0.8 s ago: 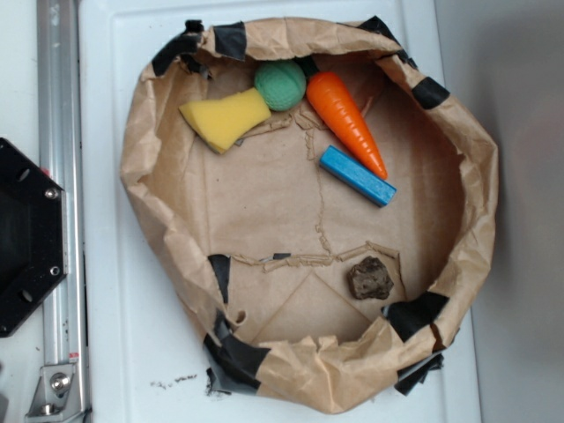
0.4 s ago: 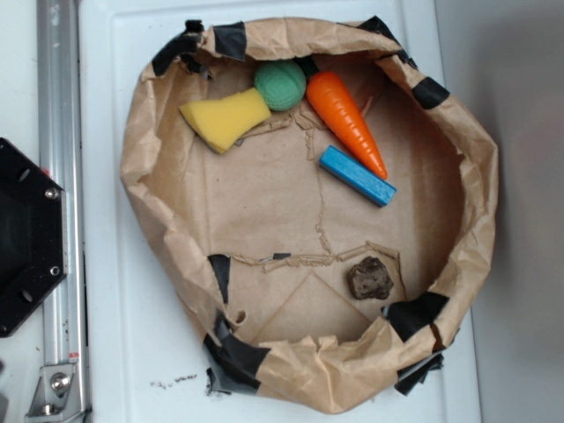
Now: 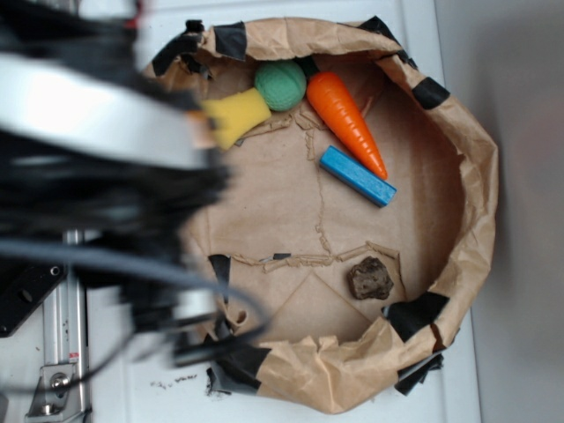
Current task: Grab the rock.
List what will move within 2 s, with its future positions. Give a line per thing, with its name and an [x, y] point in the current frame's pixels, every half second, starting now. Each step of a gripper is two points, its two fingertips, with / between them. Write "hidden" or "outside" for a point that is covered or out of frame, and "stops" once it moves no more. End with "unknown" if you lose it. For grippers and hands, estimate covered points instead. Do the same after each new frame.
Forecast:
robot's right gripper: [160, 173]/[185, 301] [319, 189]/[357, 275] [366, 255]/[395, 338] [371, 291]/[385, 351] [384, 272]/[387, 341]

